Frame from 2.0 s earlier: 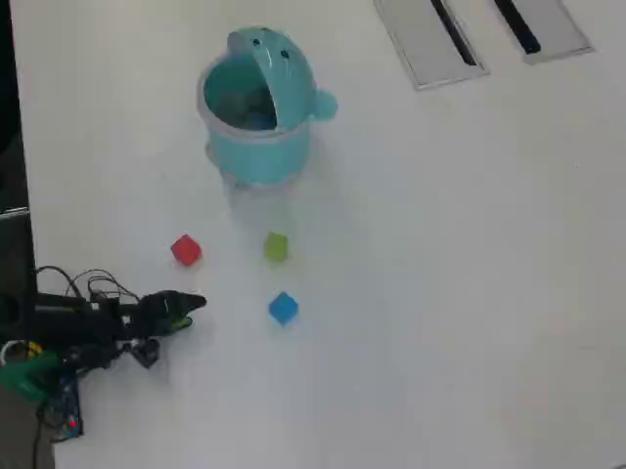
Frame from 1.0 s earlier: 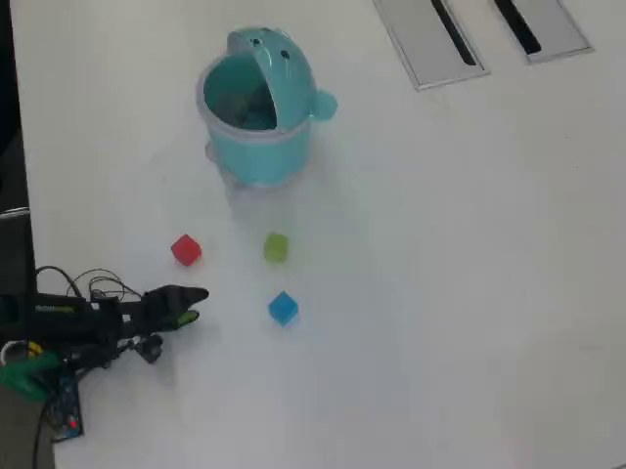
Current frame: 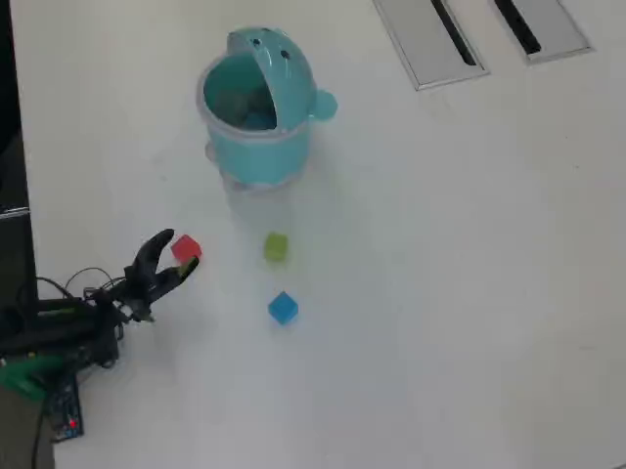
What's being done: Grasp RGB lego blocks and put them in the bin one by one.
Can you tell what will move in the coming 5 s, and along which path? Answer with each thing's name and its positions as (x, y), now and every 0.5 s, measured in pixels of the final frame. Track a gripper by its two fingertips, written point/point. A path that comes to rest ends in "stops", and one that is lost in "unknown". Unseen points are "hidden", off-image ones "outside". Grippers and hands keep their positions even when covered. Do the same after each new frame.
red block: (186, 250) (186, 250) (186, 250) (186, 250) (186, 250) (186, 250) (186, 250) (188, 247) (191, 241) (185, 208) (174, 158)
gripper: (177, 232)/(191, 252) (166, 223)/(184, 242) (153, 213)/(174, 230) (148, 214)/(168, 229) (155, 236)/(173, 249) (159, 242)/(177, 254) (169, 237)/(186, 250) (178, 241)/(193, 253) (184, 236)/(195, 245) (181, 204)/(193, 214) (168, 150)/(183, 160)

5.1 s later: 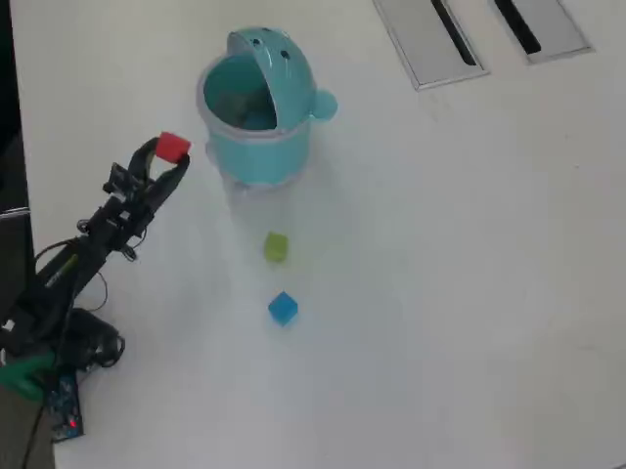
red block: (172, 148) (169, 103) (202, 79) (233, 100) (254, 120) stops
gripper: (164, 137)/(180, 146) (156, 95)/(172, 101) (194, 70)/(209, 76) (220, 72)/(235, 79) (213, 88)/(233, 97) (228, 119)/(247, 132) (247, 167)/(262, 185) (237, 203)/(251, 221) (249, 224)/(261, 241) (261, 234)/(273, 250) (262, 224)/(273, 243)

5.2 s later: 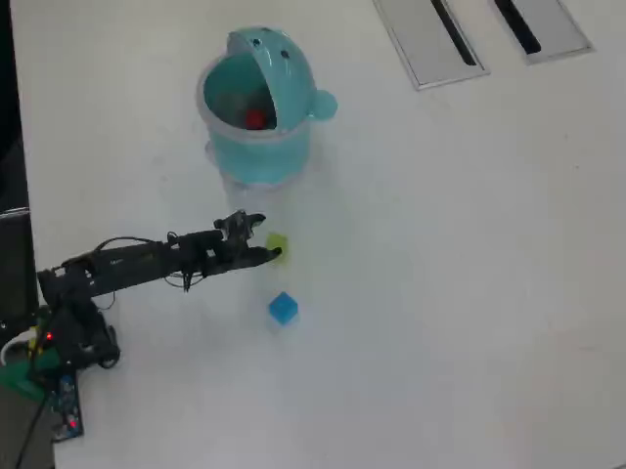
green block: (276, 247) (276, 247) (276, 247) (276, 247) (276, 247) (276, 247) (276, 247) hidden hidden hidden (262, 214)
gripper: (269, 219)/(278, 241) (270, 209)/(280, 231) (252, 193)/(264, 215) (249, 166)/(262, 185) (249, 192)/(261, 211) (264, 212)/(279, 226) (264, 226)/(281, 234) (273, 240)/(289, 244) (278, 243)/(290, 245) (272, 224)/(284, 227) (263, 209)/(274, 217)

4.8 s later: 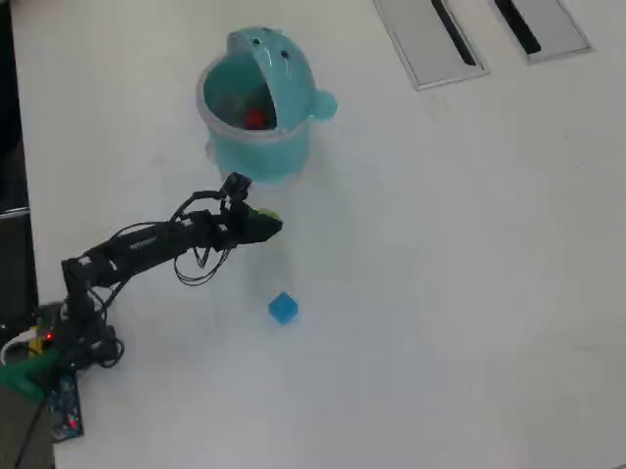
green block: (267, 220) (254, 206) (234, 184) (224, 158) (214, 131) (219, 111) (223, 92) (243, 125) hidden hidden hidden
gripper: (266, 214)/(277, 219) (252, 195)/(264, 204) (231, 171)/(243, 181) (203, 153)/(217, 161) (203, 124)/(217, 131) (212, 101)/(227, 106) (217, 80)/(231, 84) (218, 84)/(233, 88) (229, 98)/(247, 106) (229, 144)/(247, 154) (230, 184)/(248, 191)

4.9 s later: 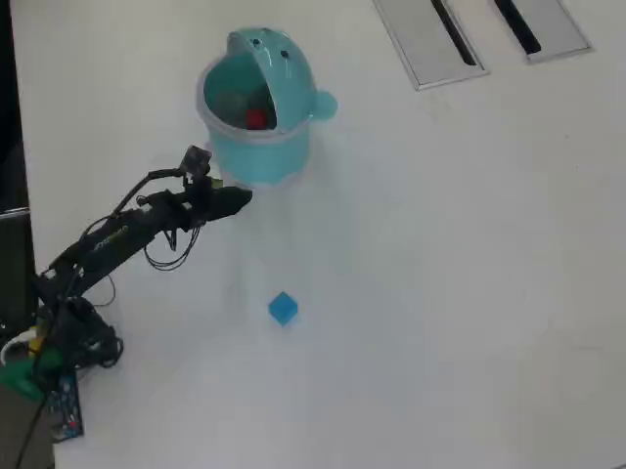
gripper: (228, 181)/(246, 188) (245, 214)/(262, 222) (259, 227)/(269, 246) (275, 237)/(278, 260) (271, 252)/(265, 274) (291, 269)/(282, 289) (278, 277)/(268, 296) (293, 283)/(283, 301) (295, 290)/(284, 307) (294, 297)/(283, 315) (280, 301)/(269, 319)

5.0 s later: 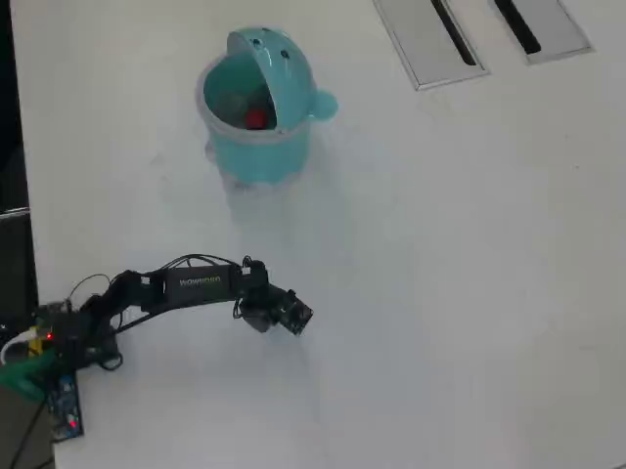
blue block: hidden (275, 310) (275, 310) (277, 309) (280, 309) hidden hidden (304, 246) (301, 214) (262, 167) (249, 153)
gripper: (280, 301)/(269, 319) (270, 285)/(260, 306) (266, 282)/(260, 305) (270, 289)/(268, 312) (283, 299)/(280, 319) (295, 306)/(291, 321) (304, 258)/(305, 274) (312, 235)/(317, 250) (309, 205)/(317, 217) (268, 153)/(278, 163) (248, 135)/(260, 141)

